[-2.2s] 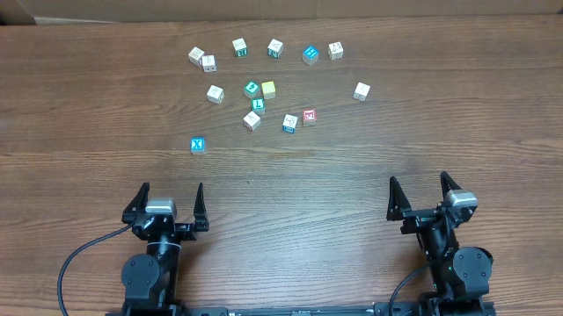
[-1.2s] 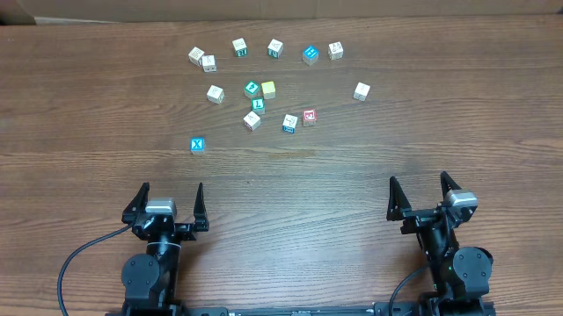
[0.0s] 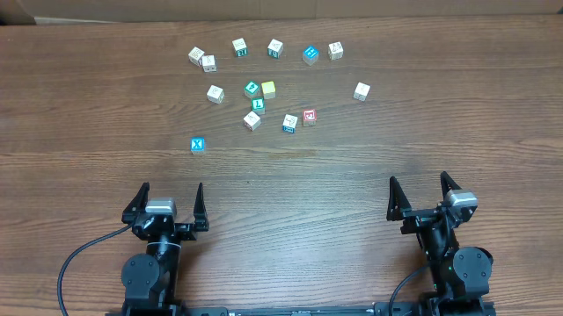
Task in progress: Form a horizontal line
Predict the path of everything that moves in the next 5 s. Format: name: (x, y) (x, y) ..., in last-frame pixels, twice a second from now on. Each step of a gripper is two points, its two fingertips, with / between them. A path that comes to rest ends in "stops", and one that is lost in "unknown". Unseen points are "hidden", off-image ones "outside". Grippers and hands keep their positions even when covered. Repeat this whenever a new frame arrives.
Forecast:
white block with red Y: (196, 56) (196, 56) (196, 56) (196, 56) (196, 56) (196, 56) (196, 56) (196, 57) (196, 60) (193, 62) (184, 61)
robot's left gripper: (148, 185)/(196, 185) (162, 178)/(211, 187) (136, 138)/(200, 162) (124, 17)/(194, 50) outside (192, 17)/(207, 20) (184, 40)/(202, 35) (181, 51)/(194, 43) (184, 57)/(197, 48) (187, 61)/(198, 53) (189, 62)/(197, 57)

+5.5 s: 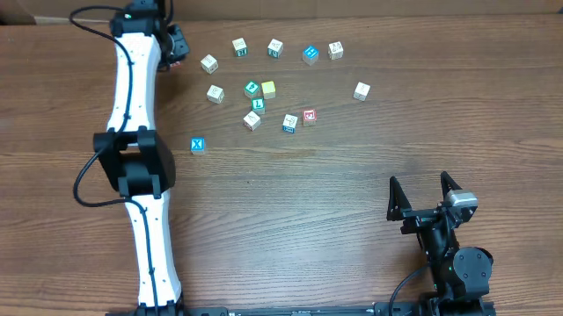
white block with red Y: (175, 61) (179, 89) (189, 113) (199, 166) (200, 172) (203, 163) (208, 160) (223, 183) (246, 181) (254, 178) hidden
robot's left gripper: (170, 58)/(178, 55) (175, 86)/(184, 84) (187, 109)/(195, 107) (196, 163)/(204, 162) (196, 168)/(203, 168) (192, 127)/(199, 126) (205, 161)/(212, 160) (220, 180)/(228, 179) (243, 177)/(251, 177) (251, 173)/(259, 172) (235, 166)/(243, 165)

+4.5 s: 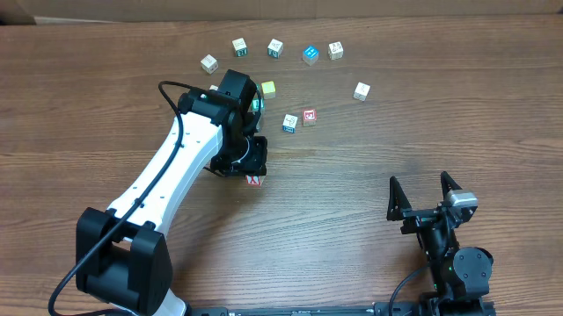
white block with red Y: (254, 178) hidden hidden hidden (252, 190) (254, 192) (256, 192) (257, 192) (255, 190) stops
robot's left gripper: (251, 173)/(259, 172) (235, 166)/(243, 165) (231, 172)/(240, 171) (244, 181)/(252, 181) (243, 187)/(257, 186) (244, 187)/(257, 185) (244, 187)/(260, 186) (250, 188)/(261, 188) (247, 186)/(258, 185) (240, 185)/(262, 184) (235, 141)/(268, 138)

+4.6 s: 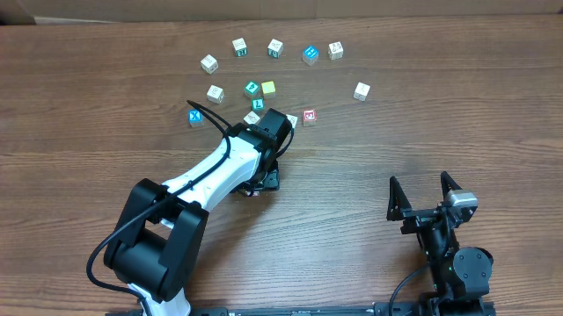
robot's left gripper: (237, 185)/(265, 183) (233, 107)/(268, 103) outside (248, 56)/(263, 57) (243, 76)/(257, 77) (242, 87)/(262, 89) (246, 85)/(258, 87) (242, 84)/(259, 87) (241, 84)/(258, 86) (245, 87)/(255, 88) (243, 79)/(251, 80)

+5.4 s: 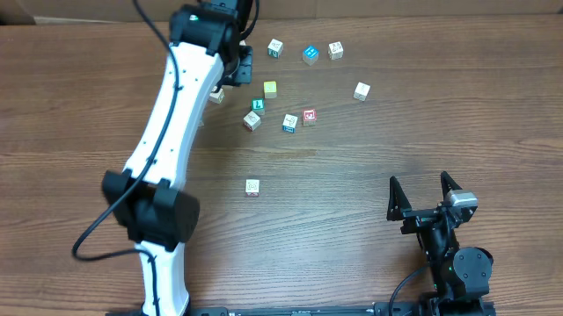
green number 4 block: (228, 83) (223, 118) (227, 165) (229, 178) (230, 181) (230, 183) (229, 185) (228, 186) (228, 186) (231, 205) (245, 278)
robot's left gripper: (221, 77)/(230, 77) (221, 115)/(230, 115) (223, 166)/(232, 166) (225, 178)/(232, 178) (225, 179)/(233, 178) (223, 179)/(234, 178) (221, 180)/(235, 179) (222, 182)/(233, 181) (217, 181)/(236, 181) (221, 181)/(231, 181) (222, 176)/(230, 176)

